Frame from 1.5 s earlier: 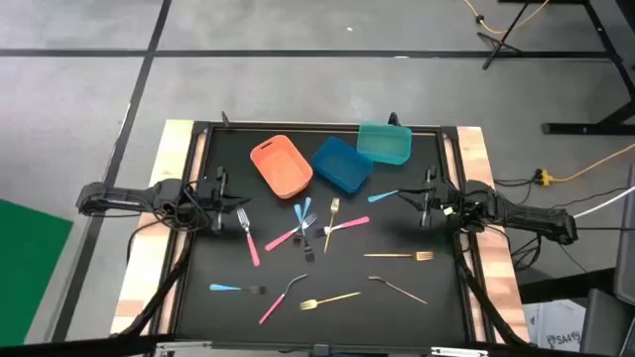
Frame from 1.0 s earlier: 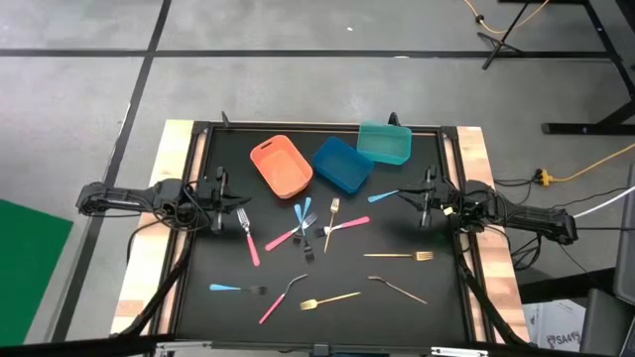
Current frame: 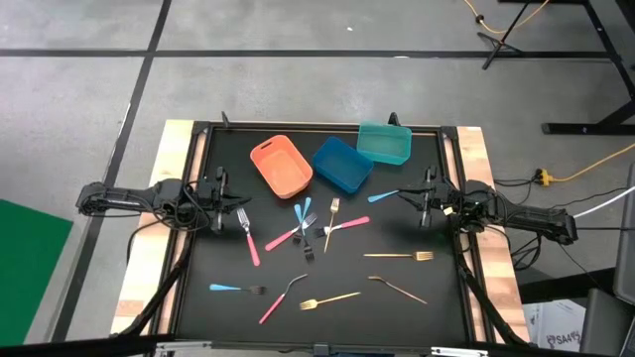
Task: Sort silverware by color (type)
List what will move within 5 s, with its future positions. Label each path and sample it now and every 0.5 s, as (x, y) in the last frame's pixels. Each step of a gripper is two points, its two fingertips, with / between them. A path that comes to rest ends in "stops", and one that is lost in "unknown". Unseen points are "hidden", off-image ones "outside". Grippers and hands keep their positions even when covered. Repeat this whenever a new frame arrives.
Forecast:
robot's right gripper: (398, 194)/(398, 190) (398, 194)/(398, 190) (398, 195)/(398, 191) (401, 189)/(401, 185) (402, 192)/(402, 179) (401, 193)/(402, 179) (403, 189)/(406, 174) (394, 183)/(399, 168) (386, 190)/(388, 174) (393, 191)/(394, 175) (392, 194)/(392, 180)

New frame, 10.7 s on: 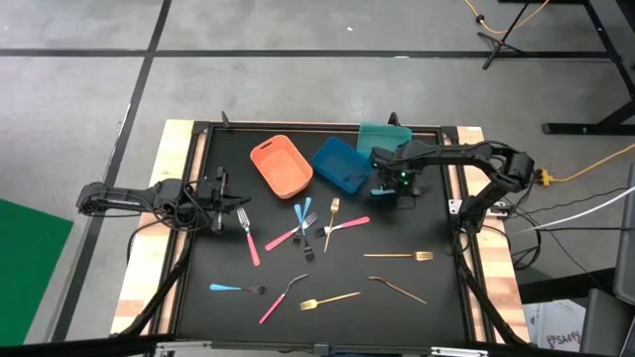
blue-handled fork: (399, 190) (392, 176) (370, 149) (375, 124) (380, 133) (382, 139) stops
robot's right gripper: (401, 193)/(401, 193) (393, 177)/(393, 177) (372, 146)/(372, 146) (376, 127)/(376, 127) (380, 135)/(380, 135) (381, 141)/(381, 141) stops

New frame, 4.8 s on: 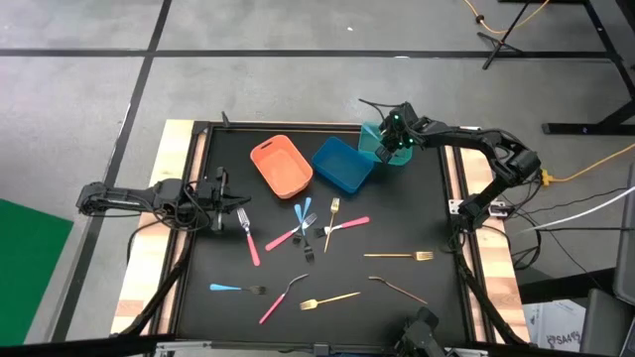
robot's right gripper: (381, 142)/(383, 140) (381, 142)/(383, 140) (381, 140)/(383, 137) (382, 133)/(384, 130) (367, 163)/(368, 159) (367, 204)/(366, 200) (373, 229)/(372, 225) (387, 246)/(387, 241) (397, 254)/(397, 249) (404, 256)/(404, 251) (404, 256)/(405, 251)

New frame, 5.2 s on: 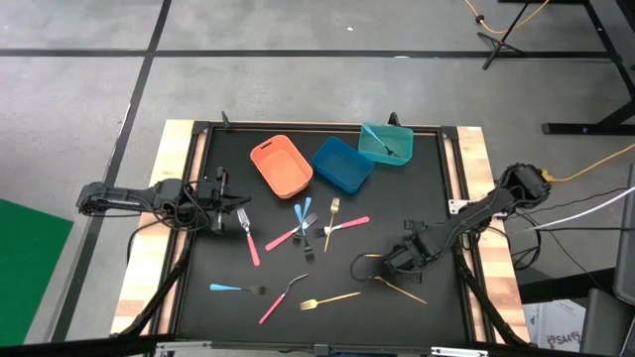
gold fork: (401, 256) (401, 256) (403, 258) (397, 257) (391, 255) (368, 226) (343, 168) (339, 152) (337, 153) (340, 155) (342, 157)
robot's right gripper: (405, 257)/(406, 252) (411, 260)/(411, 256) (410, 260)/(410, 255) (411, 257)/(411, 257) (401, 261)/(401, 260) (376, 236)/(376, 236) (352, 182)/(352, 182) (342, 162)/(342, 162) (342, 165)/(342, 165) (349, 171)/(349, 170) (349, 172)/(349, 172)

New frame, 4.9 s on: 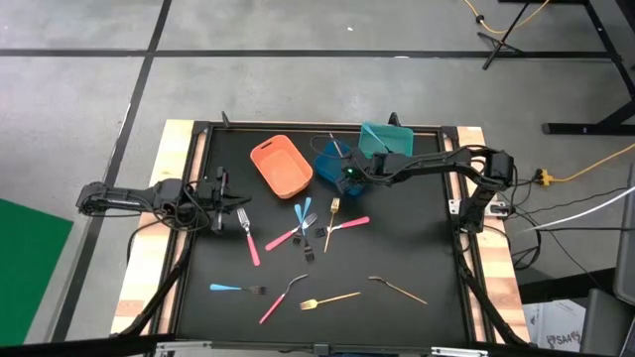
robot's left gripper: (251, 199)/(251, 199) (251, 199)/(251, 199) (251, 199)/(251, 199) (251, 199)/(251, 199) (251, 199)/(251, 199) (251, 199)/(251, 199) (250, 189)/(250, 190) (245, 178)/(244, 184) (255, 177)/(256, 181) (256, 212)/(261, 213) (263, 244)/(269, 246)

